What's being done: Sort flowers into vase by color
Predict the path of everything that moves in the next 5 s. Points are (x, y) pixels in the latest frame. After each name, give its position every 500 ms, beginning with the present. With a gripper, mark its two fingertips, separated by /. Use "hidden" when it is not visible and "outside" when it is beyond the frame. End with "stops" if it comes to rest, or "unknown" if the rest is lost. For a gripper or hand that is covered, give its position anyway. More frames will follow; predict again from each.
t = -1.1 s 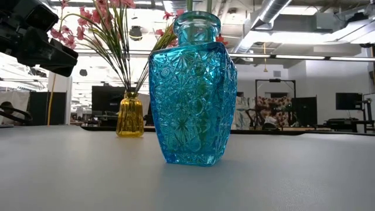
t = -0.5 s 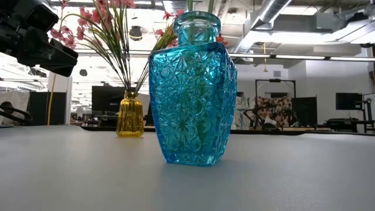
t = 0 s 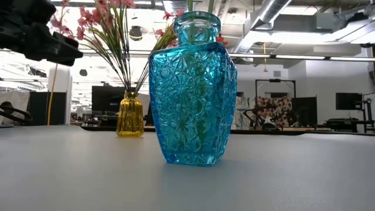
robot's left gripper: (81, 57)/(81, 57) (78, 42)/(78, 42) (86, 38)/(86, 38) (95, 44)/(95, 44) (99, 53)/(99, 53) (99, 54)/(99, 54) stops
robot's right gripper: outside (289, 18)/(288, 19) (280, 54)/(280, 54) (277, 62)/(277, 62) (278, 62)/(278, 62) (279, 66)/(279, 66) (278, 64)/(278, 64) (285, 65)/(285, 66) (285, 72)/(285, 72) (285, 70)/(285, 70) (295, 59)/(294, 60)

